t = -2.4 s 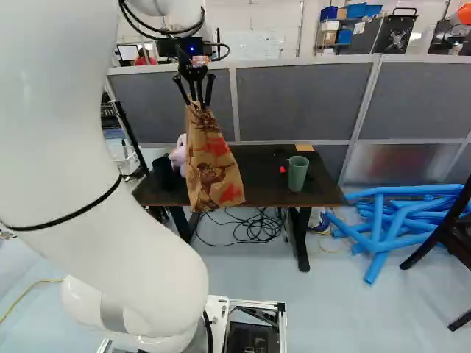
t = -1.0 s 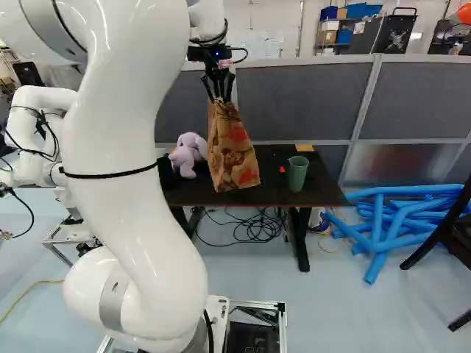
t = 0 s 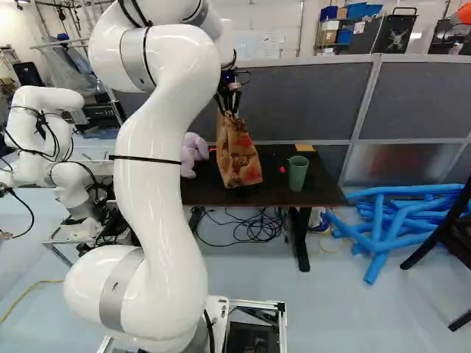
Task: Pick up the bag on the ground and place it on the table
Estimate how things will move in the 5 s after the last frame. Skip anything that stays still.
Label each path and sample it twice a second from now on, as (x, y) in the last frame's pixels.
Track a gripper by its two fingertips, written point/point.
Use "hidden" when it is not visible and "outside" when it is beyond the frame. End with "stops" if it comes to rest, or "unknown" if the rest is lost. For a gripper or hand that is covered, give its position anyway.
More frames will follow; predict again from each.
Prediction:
black gripper with orange fingertips: (228, 121)/(233, 121) (231, 128)/(235, 127) (233, 133)/(236, 132) (223, 132)/(243, 131) (218, 131)/(247, 130) (217, 128)/(247, 126) (215, 124)/(246, 120) (213, 119)/(244, 115) (209, 113)/(242, 109) (205, 107)/(241, 104) (204, 107)/(241, 104)

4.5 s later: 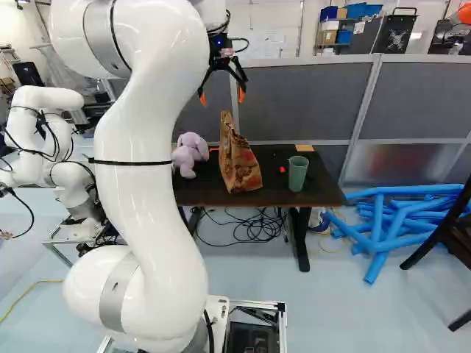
brown paper bag: (238, 158) (238, 158) (239, 156) (241, 151) (244, 145) (246, 141) stops
black gripper with orange fingertips: (205, 107)/(241, 104) (204, 107)/(241, 104) (204, 107)/(241, 104) (204, 107)/(241, 104) (204, 107)/(241, 104) (204, 107)/(241, 104) (204, 108)/(241, 104) (205, 109)/(241, 105) (205, 114)/(242, 109) (206, 119)/(242, 113) (207, 124)/(243, 118)

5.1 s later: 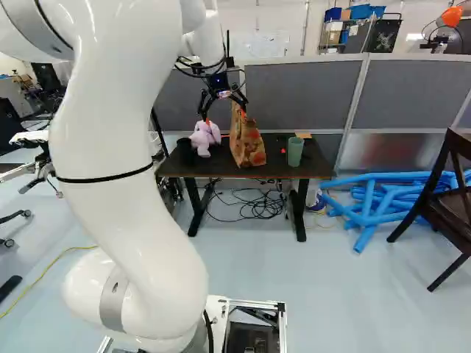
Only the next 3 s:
black gripper with orange fingertips: (208, 125)/(243, 118) (209, 135)/(244, 126) (209, 142)/(242, 134) (206, 150)/(240, 143) (202, 157)/(237, 152) (198, 165)/(234, 161) (194, 170)/(231, 166)

